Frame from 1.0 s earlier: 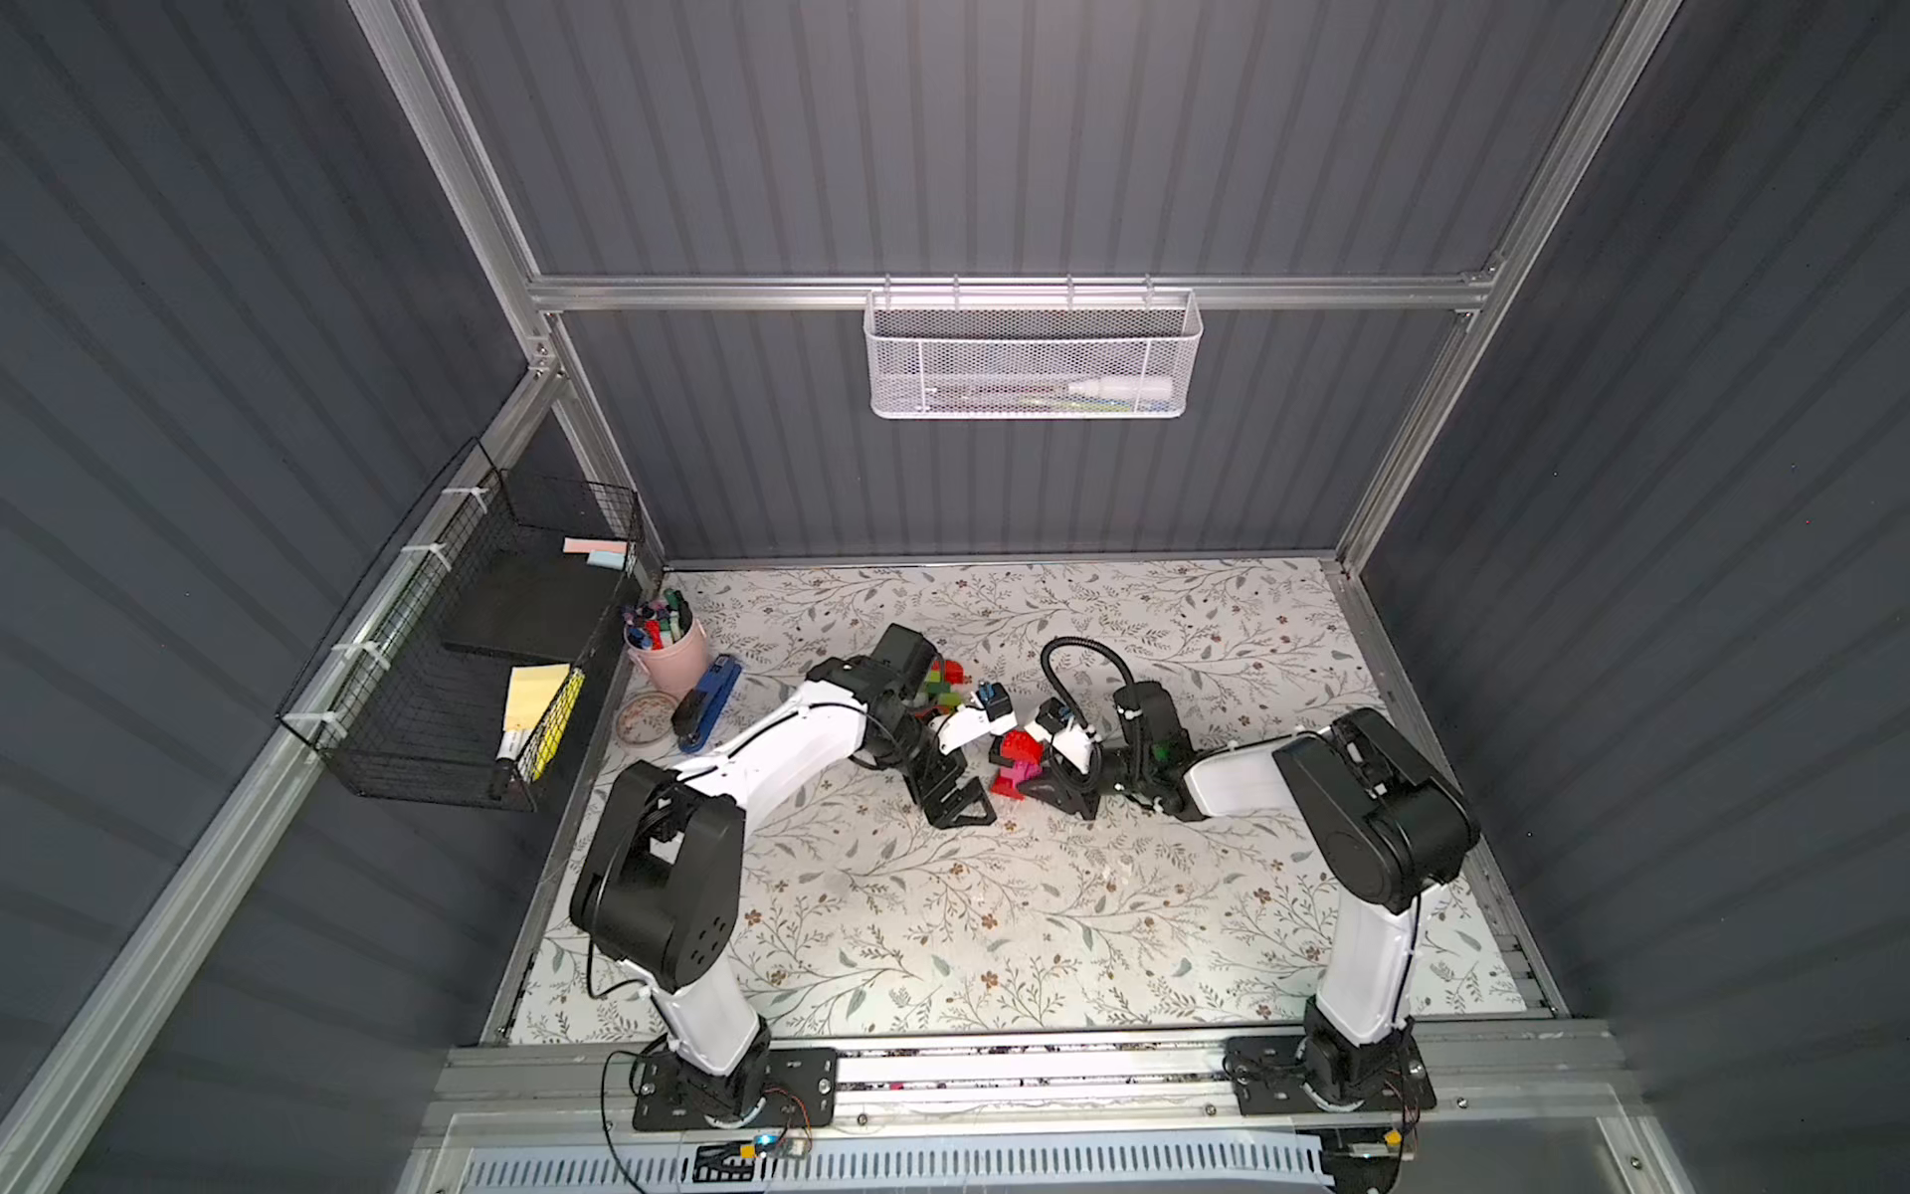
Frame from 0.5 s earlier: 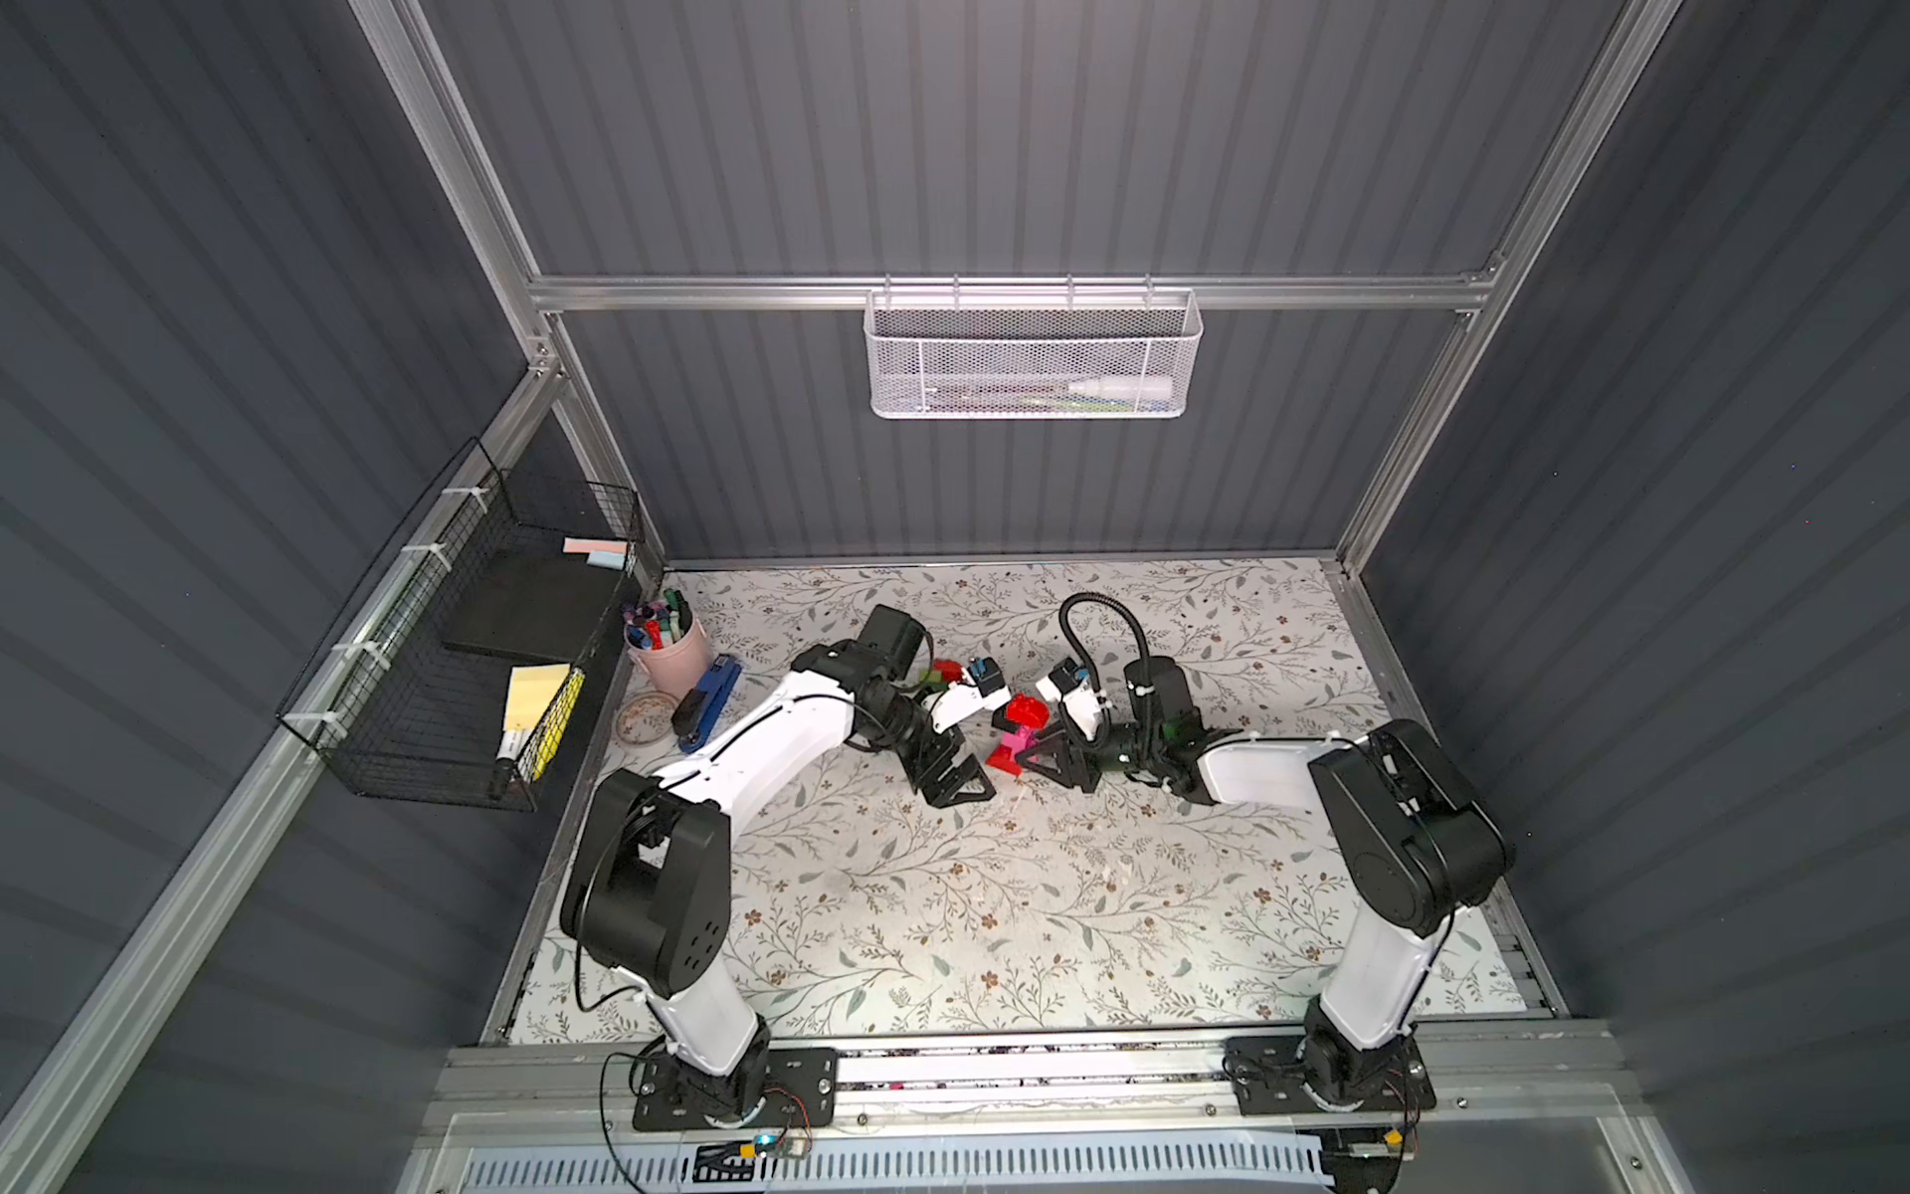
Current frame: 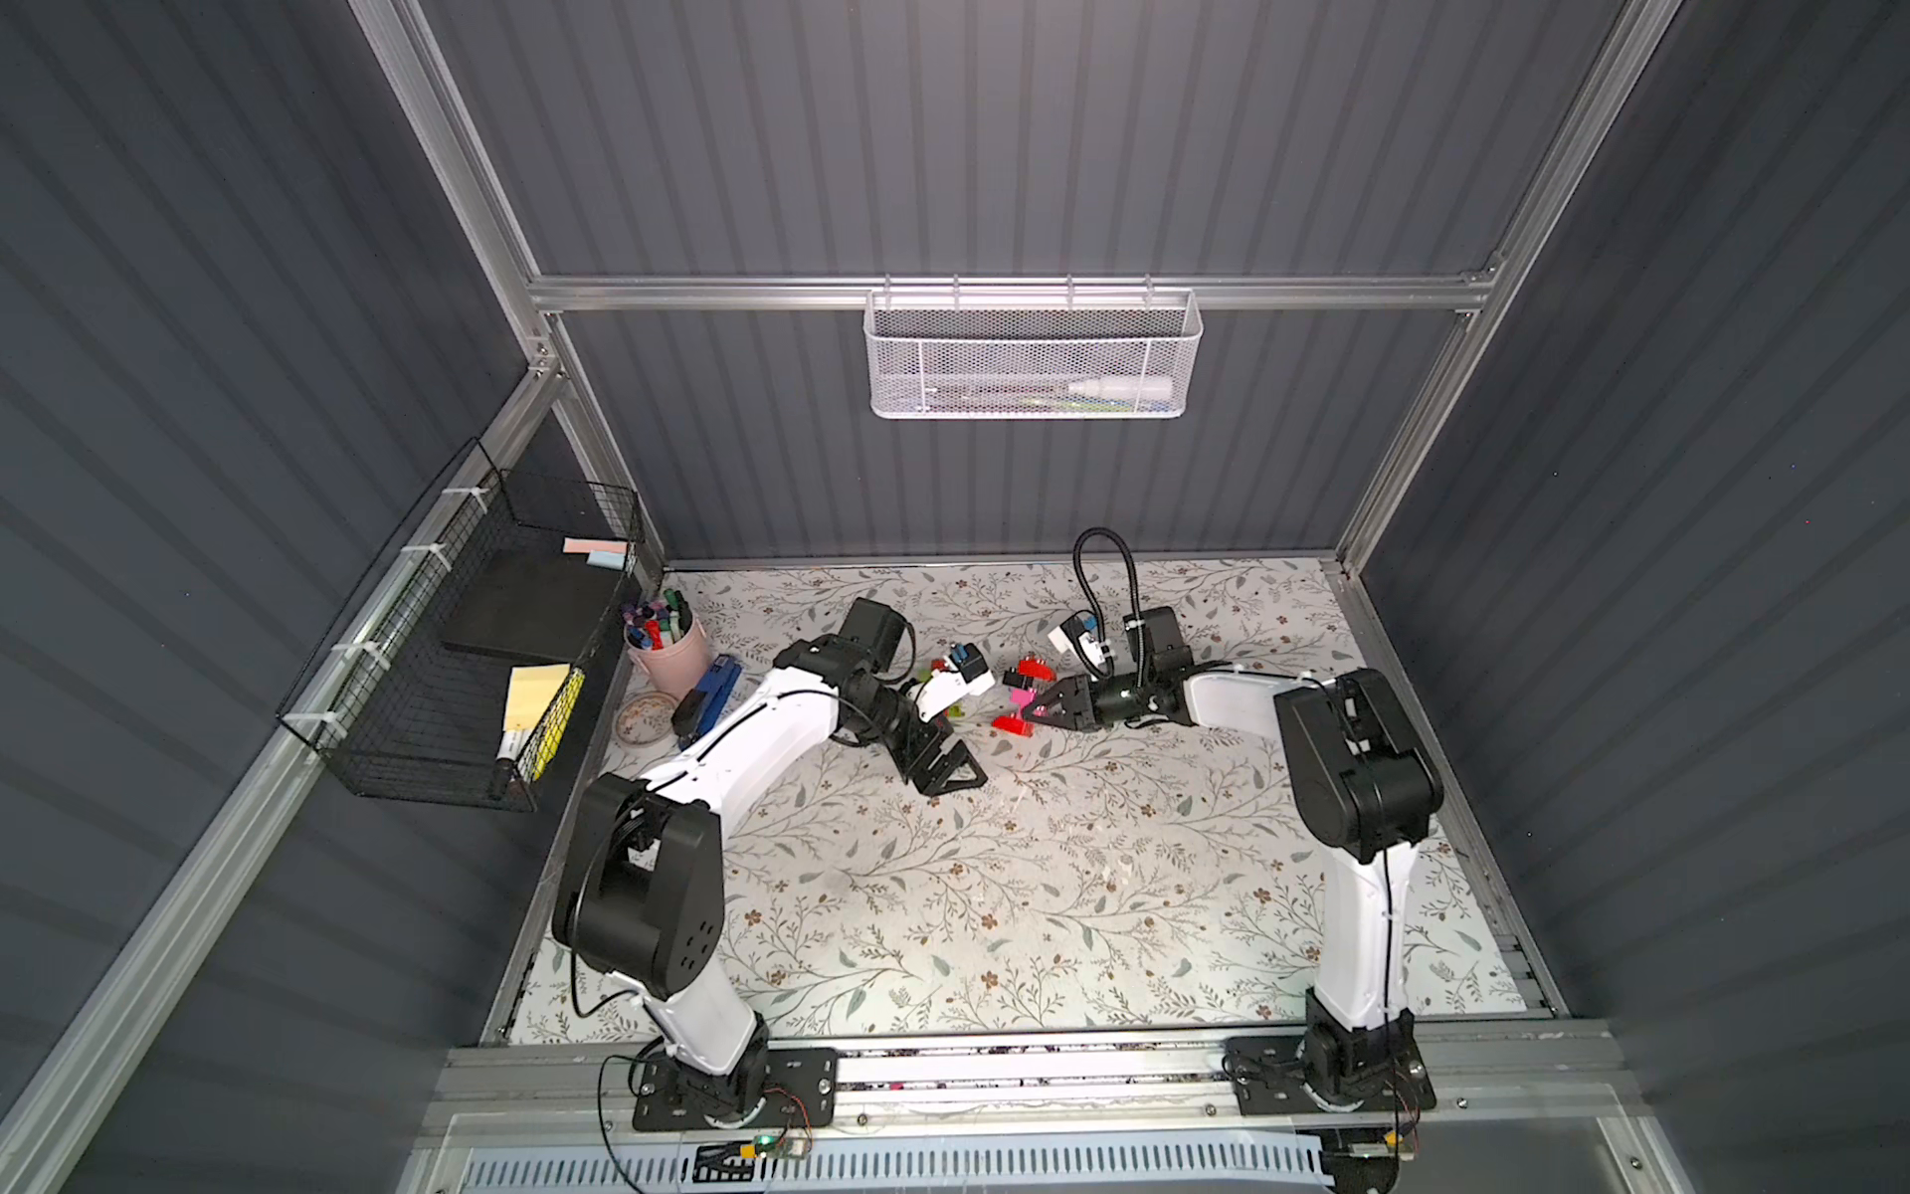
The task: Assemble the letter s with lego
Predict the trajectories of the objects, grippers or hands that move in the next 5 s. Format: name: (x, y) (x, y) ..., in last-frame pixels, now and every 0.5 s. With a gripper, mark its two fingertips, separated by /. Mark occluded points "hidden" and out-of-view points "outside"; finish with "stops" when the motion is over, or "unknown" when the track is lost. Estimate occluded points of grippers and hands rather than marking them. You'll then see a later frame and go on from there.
left gripper: (979, 785)/(988, 776) (982, 779)/(988, 770) (982, 779)/(991, 770) (981, 778)/(990, 768) (980, 777)/(989, 766) (973, 776)/(985, 761) (885, 764)/(900, 722) (843, 773)/(849, 723) stops
right gripper: (1021, 710)/(1033, 693) (1015, 704)/(1027, 690) (1021, 716)/(1018, 696) (1017, 716)/(1013, 692) (1014, 716)/(1009, 689) (1012, 713)/(1006, 684) (1094, 697)/(1096, 669) (1211, 749)/(1211, 704) stops

